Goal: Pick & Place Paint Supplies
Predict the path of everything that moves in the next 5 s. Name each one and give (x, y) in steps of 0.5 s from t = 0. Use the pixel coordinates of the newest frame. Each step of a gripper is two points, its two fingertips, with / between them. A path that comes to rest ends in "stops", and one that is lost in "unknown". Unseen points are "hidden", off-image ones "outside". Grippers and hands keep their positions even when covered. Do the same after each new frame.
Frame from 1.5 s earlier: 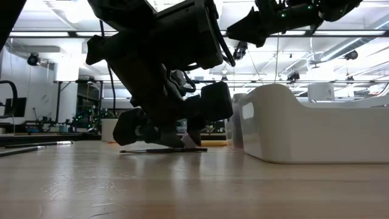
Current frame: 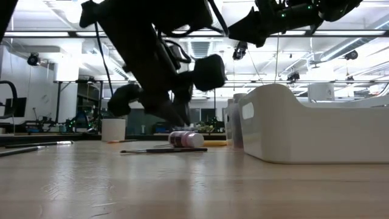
pink paint bottle with black tape: (185, 139) (185, 139) (185, 139) (183, 140) (183, 139) (183, 139) (182, 139) (182, 139) (181, 139) (181, 116) (182, 89)
robot's left gripper: (185, 123)/(190, 122) (183, 123)/(201, 115) (172, 143)/(201, 133) (165, 146)/(192, 139) (169, 148)/(195, 141) (170, 145)/(196, 137) (168, 149)/(193, 142) (170, 149)/(191, 144) (174, 148)/(186, 145) (172, 114)/(183, 110) (148, 65)/(160, 60)

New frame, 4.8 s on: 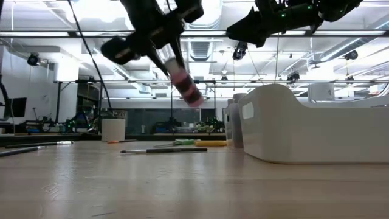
pink paint bottle with black tape: (184, 83) (178, 98) (171, 112) (166, 123) stops
robot's left gripper: (168, 74)/(180, 67) (149, 73)/(161, 70) (154, 95)/(166, 94) (155, 106)/(169, 105) (152, 108)/(171, 107) (157, 94)/(184, 89) (159, 65)/(179, 54) (145, 38)/(163, 31) (120, 32)/(135, 26) (130, 24)/(138, 15) (130, 25)/(138, 15)

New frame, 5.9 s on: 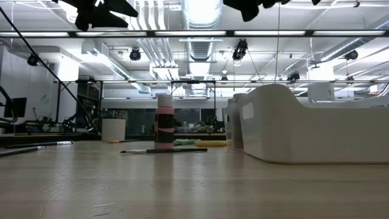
robot's left gripper: (130, 25)/(138, 16) (129, 28)/(137, 19) (128, 30)/(136, 23) stops
robot's right gripper: outside/(223, 2) (187, 41)/(187, 50) (170, 68)/(170, 73) (165, 72)/(166, 79) (164, 78)/(165, 84) (163, 76)/(166, 85) (162, 83)/(164, 91) (160, 94)/(162, 99) (161, 97)/(163, 102) (162, 98)/(164, 102) (164, 102)/(166, 105)

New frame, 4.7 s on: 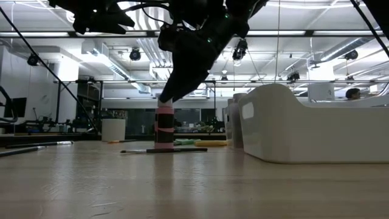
pink paint bottle with black tape: (164, 122) (164, 122) (173, 111) (194, 82) (215, 54) hidden hidden hidden hidden hidden hidden
robot's right gripper: (162, 99)/(164, 103) (163, 102)/(165, 104) (162, 101)/(163, 102) (168, 73)/(168, 74) (215, 37)/(216, 40) (250, 62)/(252, 64) (251, 90)/(254, 91) (249, 105)/(252, 106) (248, 106)/(253, 107) (249, 105)/(253, 106) (246, 104)/(251, 105)

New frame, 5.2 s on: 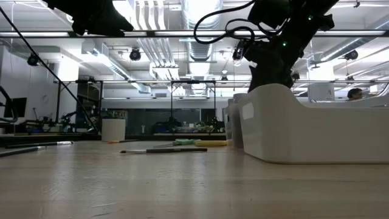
robot's left gripper: (126, 35)/(134, 30) (126, 35)/(134, 30) (126, 35)/(134, 30) (126, 35)/(134, 30) (126, 35)/(134, 30) (126, 35)/(134, 30) (126, 37)/(135, 27) (131, 37)/(138, 23) (142, 31)/(152, 20) (145, 33)/(158, 21) (98, 59)/(116, 52)
robot's right gripper: (246, 103)/(251, 105) (245, 83)/(252, 87) (241, 23)/(242, 32) outside stops

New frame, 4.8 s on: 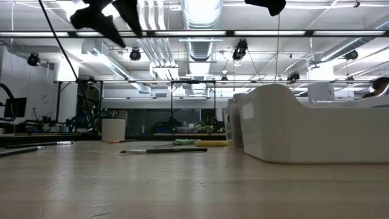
teal paint bottle with white cap: hidden hidden hidden hidden hidden hidden hidden hidden (30, 96) (129, 72) (180, 65)
robot's left gripper: (126, 48)/(142, 39) (50, 60)/(76, 57) outside outside outside outside outside outside (25, 100)/(46, 100) (136, 74)/(148, 67) (180, 64)/(190, 57)

